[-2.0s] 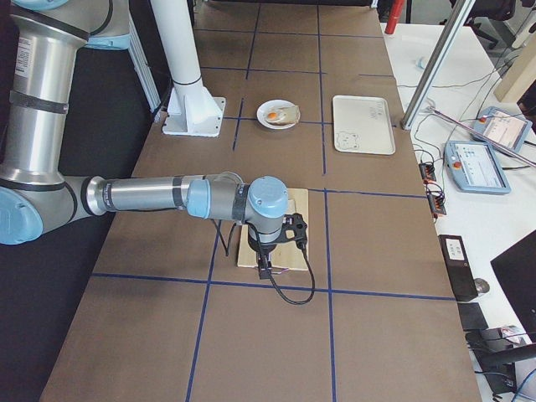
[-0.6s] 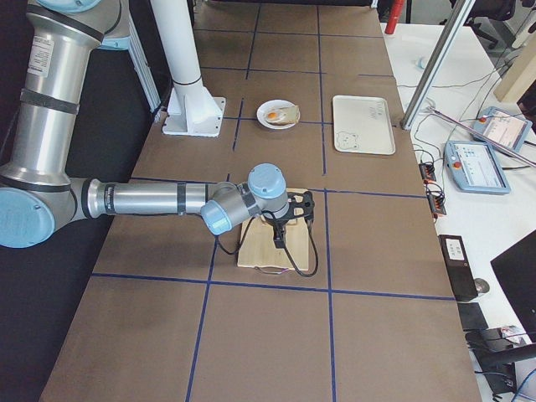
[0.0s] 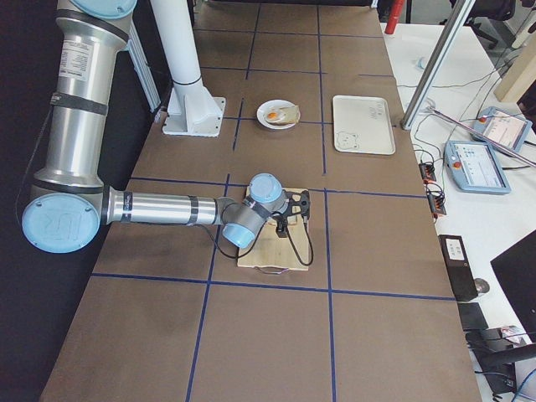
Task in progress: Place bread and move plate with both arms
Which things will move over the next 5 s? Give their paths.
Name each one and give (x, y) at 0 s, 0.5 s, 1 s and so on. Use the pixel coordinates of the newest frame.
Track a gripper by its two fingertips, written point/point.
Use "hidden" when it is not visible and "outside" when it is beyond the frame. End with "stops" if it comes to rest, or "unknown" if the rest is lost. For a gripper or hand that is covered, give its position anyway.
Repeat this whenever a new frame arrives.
bread slice: (280, 211) (280, 211) (280, 211) (280, 211) (280, 211) (280, 211) (280, 207) (282, 201) (283, 194) (285, 164) (289, 125)
robot's right gripper: (287, 208)/(287, 232) (288, 206)/(289, 228) (287, 210)/(288, 230) (287, 214)/(287, 228) (287, 215)/(287, 227) (287, 215)/(287, 226) (287, 216)/(287, 225) (286, 219)/(286, 220) (286, 205)/(286, 205) (300, 167)/(300, 167) (304, 117)/(304, 118)

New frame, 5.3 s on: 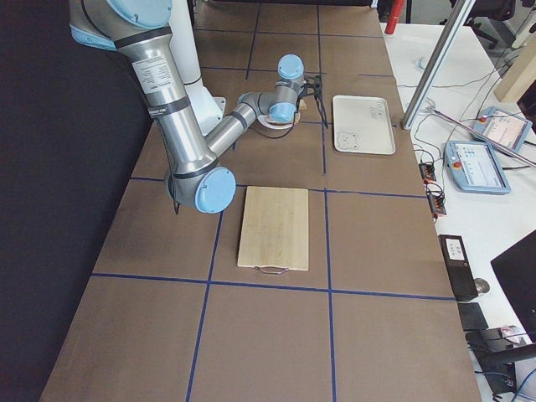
bread slice: (291, 102) (286, 105) (281, 107) (280, 110) hidden hidden hidden (280, 111) stops
robot's left gripper: outside/(283, 2) outside/(283, 2) outside/(283, 2) outside/(283, 2) outside/(283, 2) outside/(288, 1) outside (307, 2)/(303, 8) (298, 31)/(294, 33) (290, 58)/(289, 58) (281, 79)/(282, 76)
robot's right gripper: (297, 106)/(297, 107) (291, 107)/(291, 107) (287, 109)/(287, 110) (285, 113)/(285, 114) (292, 117)/(291, 126) (311, 129)/(310, 146) (309, 167)/(316, 187) (274, 221)/(284, 247) (257, 241)/(263, 268) stops

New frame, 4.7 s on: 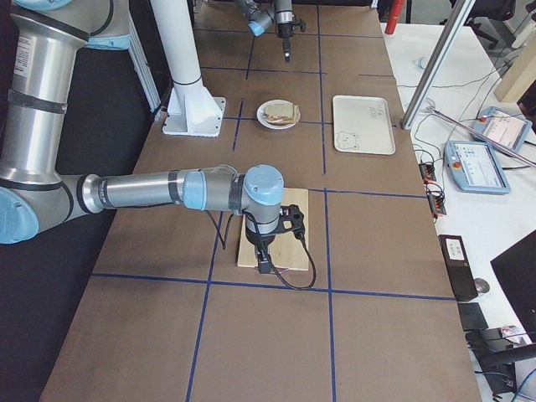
bread slice: (280, 111) (280, 111) (280, 111) (280, 111) (280, 111) (281, 110) (284, 107) (287, 105) (305, 100) (349, 105) (361, 109)
white plate with egg on toast: (278, 114) (278, 114) (278, 114) (278, 114) (279, 115) (280, 114) (283, 111) (285, 108) (302, 104) (347, 109) (360, 113)
robot's left gripper: (286, 67)/(286, 66) (276, 89)/(278, 85) (271, 103)/(274, 100) (270, 107)/(273, 105) (271, 108)/(272, 107) (272, 110)/(272, 109) (271, 109)/(271, 109) (273, 104)/(273, 103) (292, 100)/(293, 99) (330, 106)/(330, 106) (347, 110)/(348, 109)

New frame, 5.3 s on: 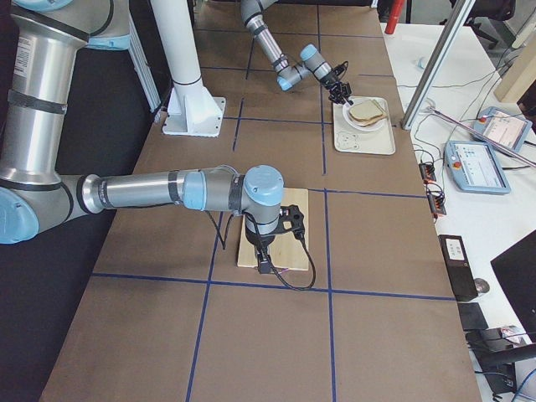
robot's left gripper: (347, 110)/(349, 109) (339, 106)/(348, 100) (331, 82)/(340, 79) (325, 54)/(326, 59) (319, 26)/(314, 34) outside/(299, 6) outside stops

